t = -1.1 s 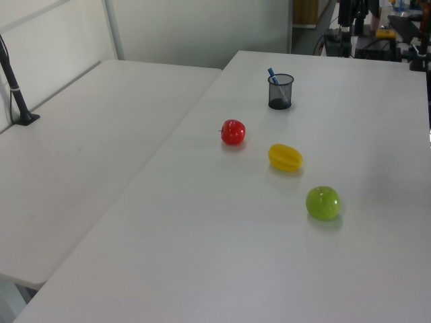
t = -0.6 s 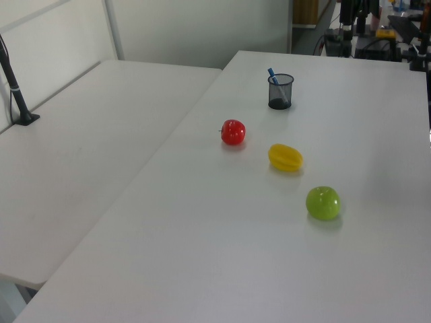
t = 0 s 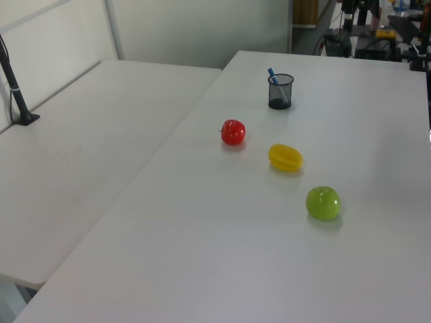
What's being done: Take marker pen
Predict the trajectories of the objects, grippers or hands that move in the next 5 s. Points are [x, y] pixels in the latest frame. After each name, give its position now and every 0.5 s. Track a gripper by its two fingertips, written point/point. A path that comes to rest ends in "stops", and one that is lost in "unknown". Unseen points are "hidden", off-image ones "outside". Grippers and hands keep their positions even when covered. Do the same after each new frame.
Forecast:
blue and white marker pen: [279, 86] [279, 86] [279, 86] [279, 86] [279, 86] [279, 86] [279, 86] [279, 86] [279, 82] [279, 68] [286, 49]
gripper: [360, 25]/[347, 29] [333, 22]/[317, 27] [320, 29]/[302, 33] [308, 42]/[290, 47] [295, 48]/[277, 53] [283, 58]/[270, 63] [281, 66]/[270, 71] [276, 71]/[266, 76] [271, 72]/[268, 73] [273, 56]/[270, 57] [281, 28]/[278, 29]

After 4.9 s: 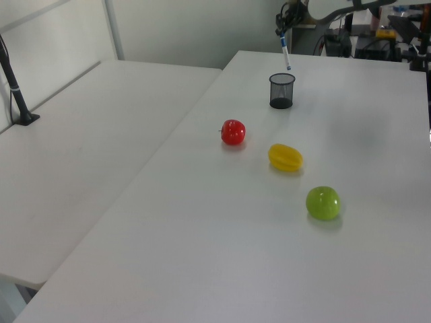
blue and white marker pen: [285, 50] [293, 42] [297, 62] [303, 83] [308, 112] [302, 128] [300, 138] [300, 141] stops
gripper: [280, 32]/[277, 33] [288, 23]/[284, 24] [287, 47]/[283, 48] [286, 74]/[284, 75] [288, 103]/[286, 105] [283, 121]/[282, 123] [283, 125]/[281, 129] [282, 127]/[280, 131] [285, 96]/[278, 104] [310, 55]/[297, 64] [314, 54]/[301, 63]

